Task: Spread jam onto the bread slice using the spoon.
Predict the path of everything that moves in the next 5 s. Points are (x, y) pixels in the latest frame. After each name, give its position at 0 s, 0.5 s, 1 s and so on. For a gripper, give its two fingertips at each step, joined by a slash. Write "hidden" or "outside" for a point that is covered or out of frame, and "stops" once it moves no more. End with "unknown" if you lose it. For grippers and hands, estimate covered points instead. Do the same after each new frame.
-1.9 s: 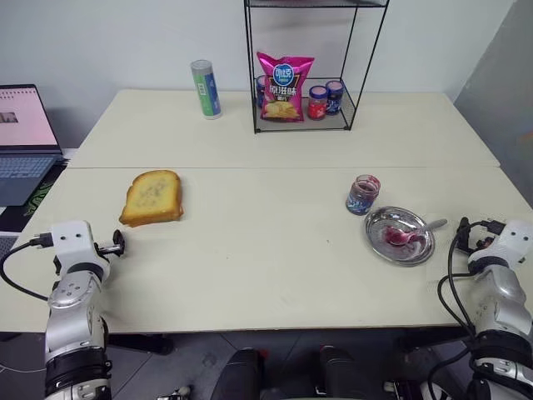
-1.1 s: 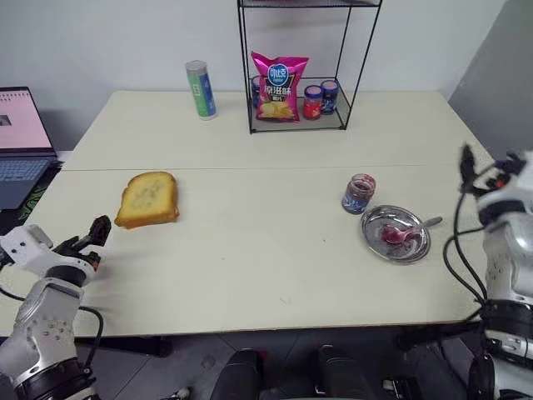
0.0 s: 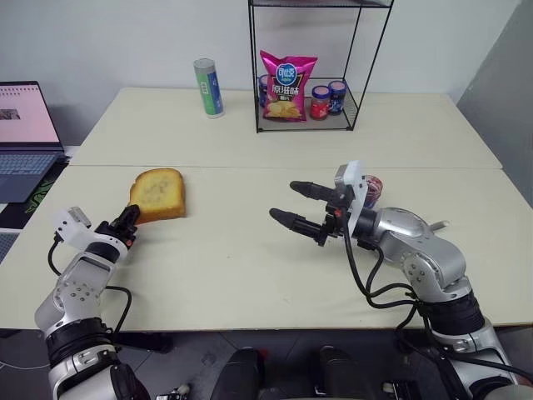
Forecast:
yellow toasted bread slice: (158, 196) (159, 195) (207, 173) (286, 238) (282, 230) (279, 221) stops
left gripper: (137, 206)/(132, 219) (133, 209)/(135, 217) (177, 165)/(177, 171) (256, 235)/(254, 240) (254, 216)/(252, 222) (257, 209)/(256, 217) (278, 206)/(282, 228) (300, 204)/(308, 239) (319, 207)/(329, 248) (323, 206)/(335, 248) (324, 206)/(336, 247)
right gripper: (270, 211)/(290, 184) (279, 202)/(300, 179) (291, 196)/(313, 172) (310, 206)/(331, 179) (313, 236)/(333, 209) (324, 232)/(344, 209) (379, 225)/(392, 218) (434, 218)/(441, 228) (446, 208)/(454, 232) (431, 200)/(438, 227) (425, 200)/(428, 223)

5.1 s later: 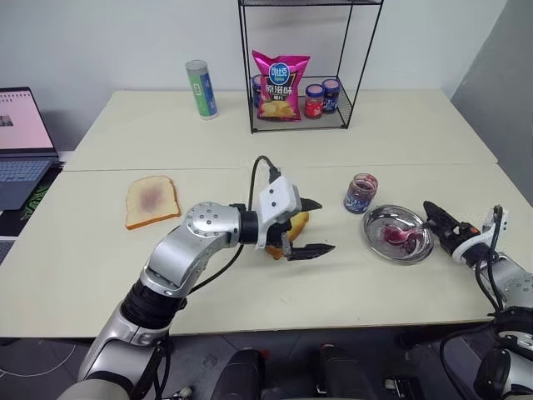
metal spoon: (412, 231) (415, 231) (417, 166) (387, 161) (377, 169) (375, 170) (379, 169) (387, 164) (368, 159) (307, 157) (266, 179)
left gripper: (323, 207)/(336, 247) (322, 204)/(336, 244) (308, 187)/(328, 221) (308, 178)/(331, 210) (308, 179)/(331, 210) (307, 179)/(331, 211) (307, 179)/(331, 210) (308, 177)/(331, 210) (289, 187)/(312, 218) (239, 212)/(264, 240) (216, 224)/(244, 251)
right gripper: (425, 202)/(427, 222) (429, 206)/(431, 220) (434, 135)/(436, 152) (390, 131)/(396, 148) (372, 144)/(380, 160) (373, 146)/(380, 162) (385, 143)/(389, 159) (399, 138)/(401, 154) (382, 130)/(384, 147) (309, 121)/(315, 138) (250, 151)/(260, 160)

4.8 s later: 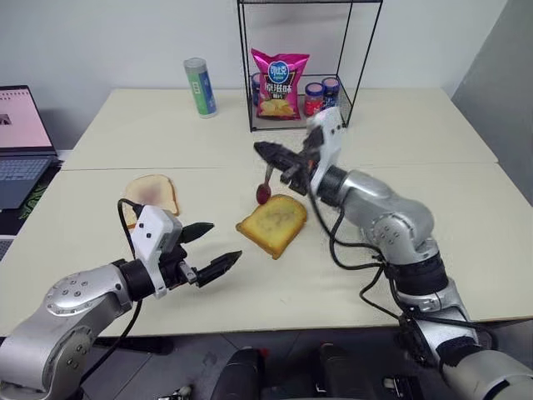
metal spoon: (267, 177) (264, 182) (265, 185) (266, 190) (266, 196) (270, 198) (274, 200) (279, 198) (284, 193) (283, 183) (276, 193)
left gripper: (215, 225)/(242, 252) (217, 223)/(245, 250) (220, 218)/(248, 245) stops
right gripper: (254, 145)/(266, 160) (243, 159)/(251, 159) (241, 167)/(248, 161) (243, 174)/(249, 167) (243, 180)/(248, 175) (248, 183)/(254, 177) (254, 185)/(260, 180) (258, 183)/(264, 178) (264, 179)/(269, 173) (272, 160)/(278, 166) (272, 165)/(279, 178)

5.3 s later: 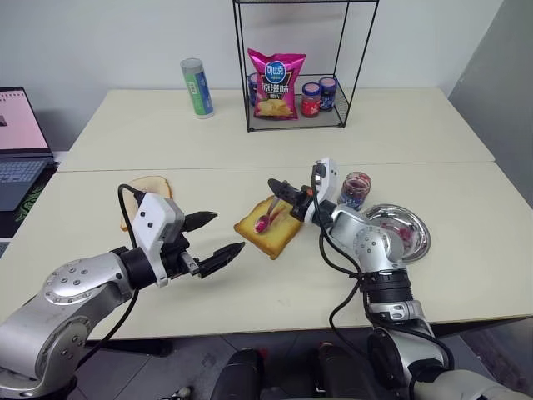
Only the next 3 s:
metal spoon: (271, 209) (289, 196) (302, 181) (336, 166) (428, 199) (428, 224) (419, 221)
left gripper: (217, 214)/(245, 242) (217, 214)/(245, 242) (222, 209)/(248, 239) (263, 198)/(282, 234) (328, 208)/(336, 249) (346, 209)/(355, 250) (342, 210)/(352, 249)
right gripper: (269, 180)/(275, 193) (288, 170)/(293, 183) (303, 154)/(308, 169) (341, 134)/(347, 153) (442, 170)/(445, 187) (444, 199)/(445, 215) (441, 198)/(441, 217)

